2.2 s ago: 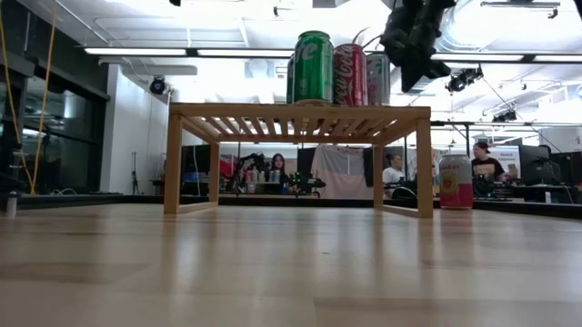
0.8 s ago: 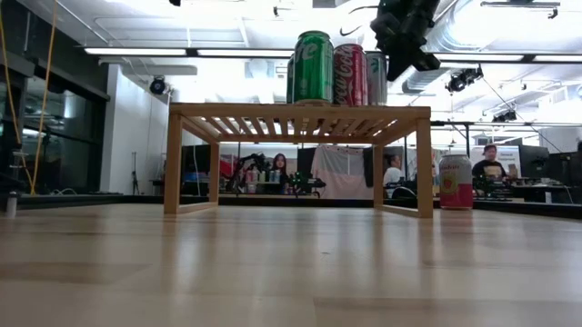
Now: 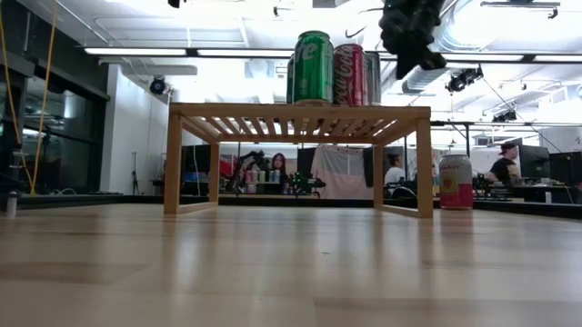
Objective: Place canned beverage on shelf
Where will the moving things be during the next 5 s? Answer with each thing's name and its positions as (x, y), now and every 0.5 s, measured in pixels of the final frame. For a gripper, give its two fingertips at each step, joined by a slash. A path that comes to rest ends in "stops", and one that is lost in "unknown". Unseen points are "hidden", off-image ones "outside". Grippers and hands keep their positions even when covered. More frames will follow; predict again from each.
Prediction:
robot's right gripper: (398, 79)/(398, 79) (422, 59)/(422, 59) outside outside outside outside outside/(375, 15) outside/(378, 22) stops

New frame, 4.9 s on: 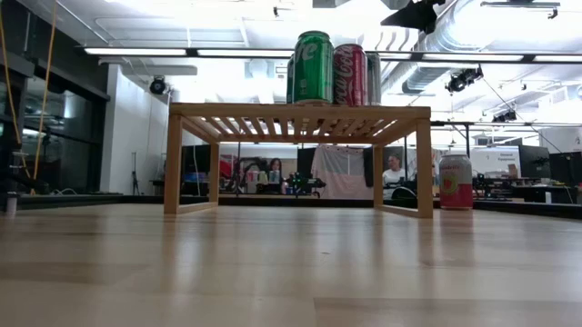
pink and white strawberry can: hidden (193, 1) (219, 34) (239, 65) (241, 77) (246, 79) stops
robot's left gripper: outside outside (215, 25)/(226, 9) (231, 67)/(244, 57) (232, 73)/(248, 63) (236, 72)/(252, 62) (243, 31)/(260, 15) outside outside outside outside
robot's right gripper: outside/(379, 23) outside/(379, 24) outside/(381, 28) outside/(382, 34) (367, 1)/(380, 39) (367, 1)/(380, 38) outside/(378, 34) outside/(378, 33) outside/(377, 30) outside/(376, 20) (413, 59)/(443, 69)

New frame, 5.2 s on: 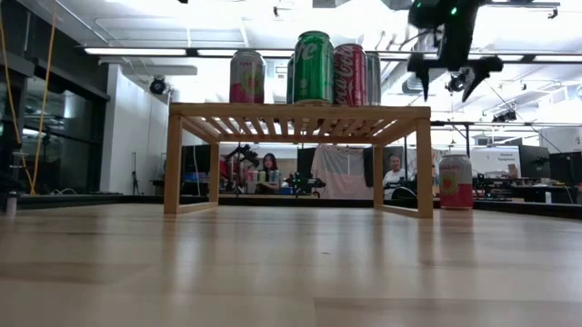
pink and white strawberry can: (456, 182) (456, 182) (456, 182) (456, 182) (449, 175) (443, 122) (367, 48) (312, 22) (286, 53) (271, 75) (274, 77)
robot's right gripper: (427, 99)/(461, 100) (436, 127)/(471, 122) (433, 139)/(469, 137) (439, 167)/(475, 163) (435, 175)/(466, 172) (434, 117)/(459, 118) (384, 14)/(402, 26) outside/(300, 14) (259, 44)/(275, 57) (263, 59)/(280, 71) (265, 64)/(283, 75)

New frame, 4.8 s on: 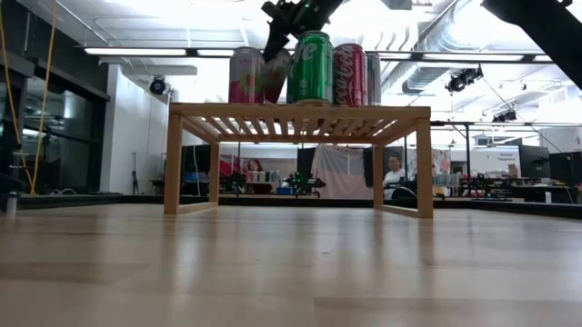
robot's left gripper: outside outside (225, 45)/(242, 23) (240, 78)/(241, 76) (249, 85)/(249, 85) (251, 85)/(251, 85) (253, 88)/(253, 88) (255, 97)/(255, 97) (255, 97)/(255, 97) (238, 68)/(238, 68) (225, 42)/(225, 42)
robot's right gripper: (266, 63)/(282, 74) (263, 63)/(281, 75) (263, 63)/(281, 75) (262, 63)/(281, 75) (262, 63)/(281, 75) (262, 64)/(280, 75) (262, 63)/(280, 76) (262, 63)/(280, 76) (260, 62)/(282, 76) (255, 35)/(275, 52) (291, 24)/(303, 34)

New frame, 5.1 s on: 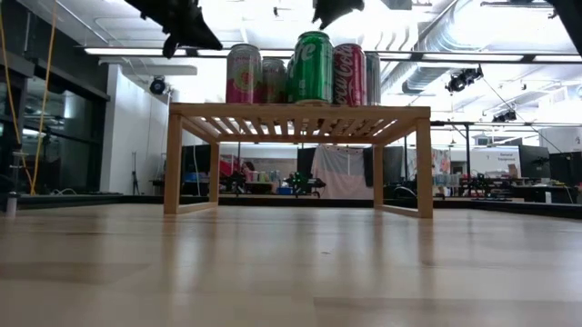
pink and white strawberry can: (244, 75) (244, 75) (244, 75) (257, 74) (264, 74) stops
robot's left gripper: (222, 49)/(222, 49) (209, 77)/(209, 77) (221, 85)/(221, 85) (237, 95)/(237, 95) (244, 93)/(244, 93) (242, 87)/(242, 87) (226, 27)/(226, 27) stops
robot's right gripper: (312, 24)/(319, 30) (383, 32)/(384, 32) (406, 28)/(406, 28) (401, 28)/(401, 28) (401, 28)/(401, 28) (401, 28)/(401, 28) (398, 7)/(400, 12) outside/(412, 10) outside outside outside

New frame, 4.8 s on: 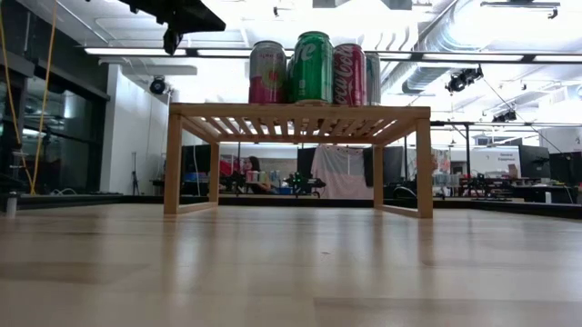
robot's left gripper: (226, 28)/(226, 28) (226, 28)/(226, 28) (228, 22)/(228, 22) outside outside outside outside (273, 16)/outside outside outside outside
robot's right gripper: outside outside outside outside outside outside outside outside outside/(407, 13) outside outside

